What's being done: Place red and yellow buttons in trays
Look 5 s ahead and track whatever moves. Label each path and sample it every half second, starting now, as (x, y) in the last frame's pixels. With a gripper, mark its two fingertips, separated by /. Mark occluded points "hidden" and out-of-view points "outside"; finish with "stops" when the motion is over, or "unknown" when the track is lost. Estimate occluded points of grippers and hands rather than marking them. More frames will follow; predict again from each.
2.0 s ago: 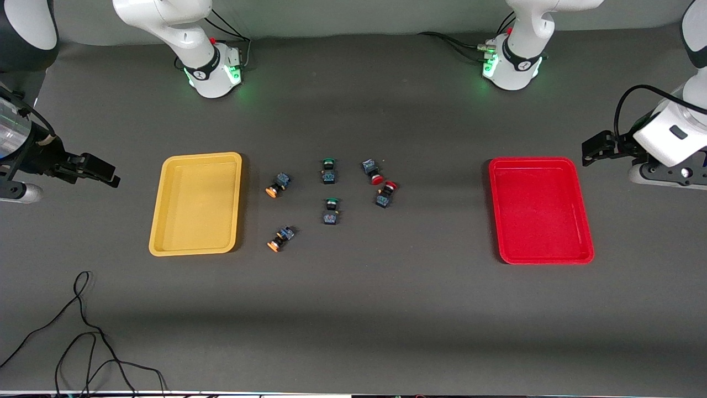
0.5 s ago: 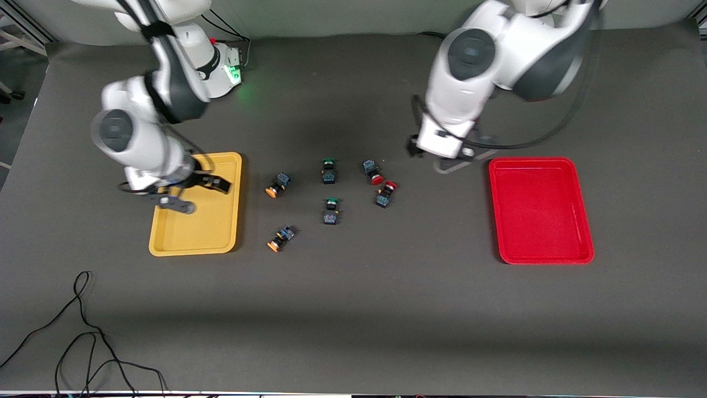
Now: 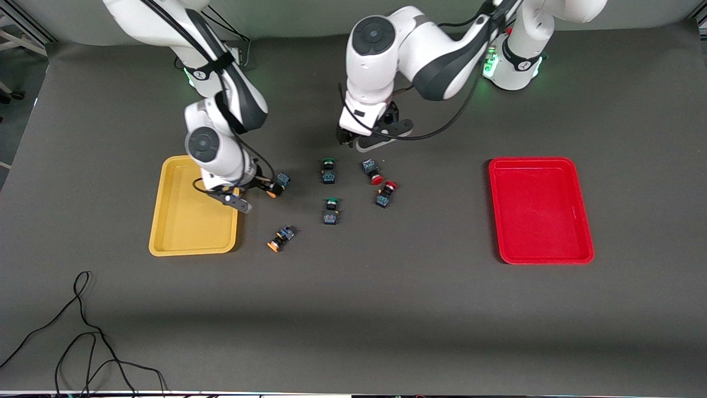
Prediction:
yellow-capped push button: (278, 185) (278, 185) (278, 185) (243, 181) (195, 177) (190, 181) (196, 186) stops
red-capped push button: (372, 171) (372, 171) hidden hidden hidden hidden (520, 167) (554, 198) (532, 210) stops
robot's left gripper: (351, 145)/(382, 132) (356, 166)/(383, 153) (363, 177)/(387, 164) (367, 178)/(384, 169) (370, 178)/(380, 172) (405, 168)/(420, 164) (528, 172)/(543, 172) (543, 207)/(557, 207) (529, 214)/(542, 214) (531, 215)/(562, 214) (506, 204)/(541, 204)
robot's right gripper: (252, 181)/(276, 192) (269, 184)/(291, 195) (274, 187)/(284, 192) (246, 179)/(256, 185) (180, 179)/(191, 185) (187, 183)/(197, 188) (184, 183)/(203, 193) (175, 196)/(199, 207) (181, 207)/(209, 221) (246, 212)/(273, 228) (266, 223)/(290, 239)

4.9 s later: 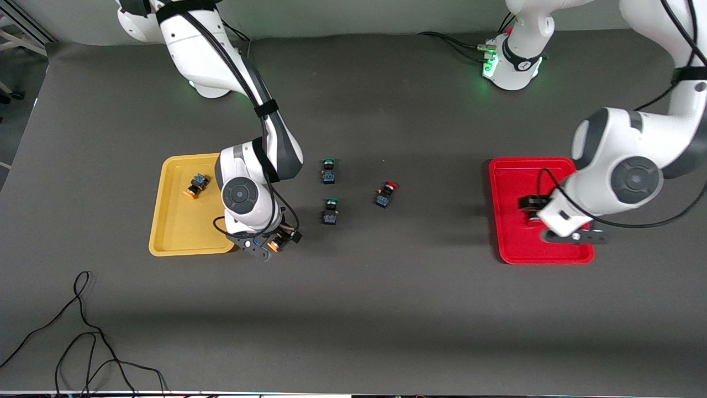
yellow-capped push button: (281, 239) (281, 239) (276, 238) (242, 234) (208, 230) (188, 229) (201, 230) stops
red-capped push button: (386, 195) (386, 195) (386, 195) hidden hidden hidden hidden (511, 202) (574, 207) (582, 209) (566, 210)
robot's left gripper: (524, 207)/(560, 207) (451, 191)/(486, 193) (400, 181)/(431, 189) (368, 177)/(397, 185) (371, 187)/(398, 193) (378, 192)/(389, 194) (387, 200)/(399, 199) (465, 201)/(478, 197) (571, 203)/(584, 202) (570, 206)/(582, 206) (558, 207)/(575, 208)
robot's right gripper: (268, 222)/(292, 237) (268, 228)/(290, 243) (279, 235)/(287, 242) (252, 232)/(260, 239) (181, 224)/(189, 231) (184, 226)/(192, 232) (206, 227)/(213, 233) (193, 223)/(207, 232) (174, 228)/(195, 243) (135, 225)/(163, 235) (102, 200)/(136, 205)

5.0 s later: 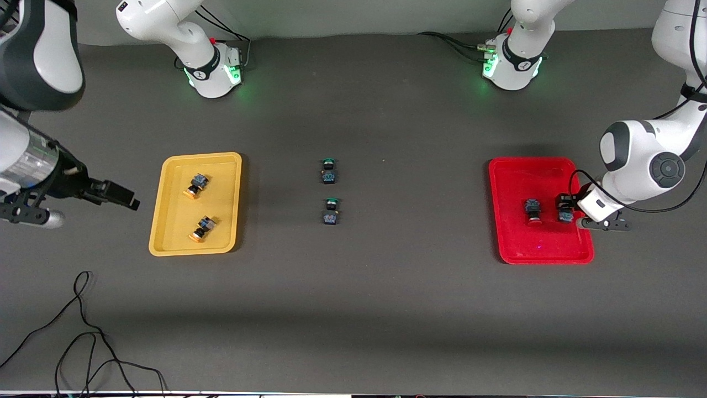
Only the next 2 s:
robot's left gripper: (559, 207)/(574, 208) (578, 197)/(611, 199) (621, 169)/(662, 171) (613, 145)/(660, 149) (599, 147)/(647, 150)
robot's right gripper: (104, 202)/(137, 208) (78, 173)/(117, 174) (78, 152)/(119, 152) (76, 143)/(116, 143) (72, 144)/(114, 145)

